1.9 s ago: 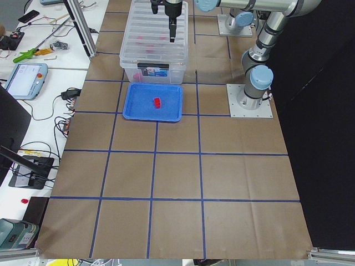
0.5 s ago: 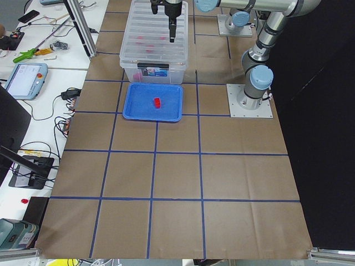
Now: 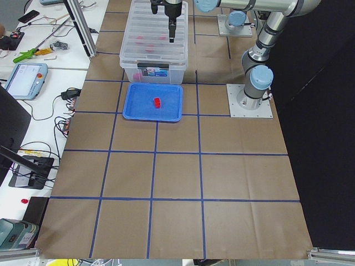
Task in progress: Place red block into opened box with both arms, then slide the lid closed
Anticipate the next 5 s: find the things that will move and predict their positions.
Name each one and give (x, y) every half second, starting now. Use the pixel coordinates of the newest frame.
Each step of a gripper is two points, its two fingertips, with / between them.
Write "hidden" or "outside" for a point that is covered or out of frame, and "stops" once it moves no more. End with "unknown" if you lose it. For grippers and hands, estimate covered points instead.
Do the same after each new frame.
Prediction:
red block: (157, 103) (157, 103) (157, 103) (157, 103) (157, 103) (157, 103) (157, 103) (157, 103) (158, 93) (159, 78) (161, 62)
clear ribbed box lid: (155, 30) (155, 30) (155, 30) (155, 30) (156, 28) (156, 26) (156, 22) (157, 18) (157, 16) (158, 14) (158, 12)
robot's left gripper: (171, 42)/(172, 31) (169, 46)/(173, 35) (165, 51)/(177, 43) (162, 62)/(177, 58) (160, 79)/(176, 77) (155, 93)/(170, 91) (152, 103)/(166, 101) (152, 103)/(165, 101) (154, 103)/(160, 103) (154, 94)/(160, 93) (157, 68)/(163, 68)
robot's right gripper: outside outside (164, 3)/outside (164, 5)/outside (163, 4)/outside (163, 2)/outside outside outside outside outside outside

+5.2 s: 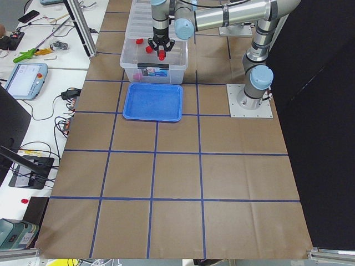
robot's left gripper: (159, 57)/(165, 57) (160, 57)/(166, 58) (160, 70)/(165, 70) (157, 68)/(167, 69) (156, 53)/(170, 53) (161, 43)/(177, 41) (165, 40)/(177, 34) (163, 38)/(165, 28) stops

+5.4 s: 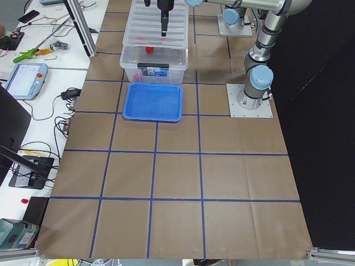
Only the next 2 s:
clear ribbed box lid: (157, 18) (156, 23) (156, 28) (155, 31) (155, 31)
robot's right gripper: outside outside (165, 3)/outside (164, 1)/outside outside

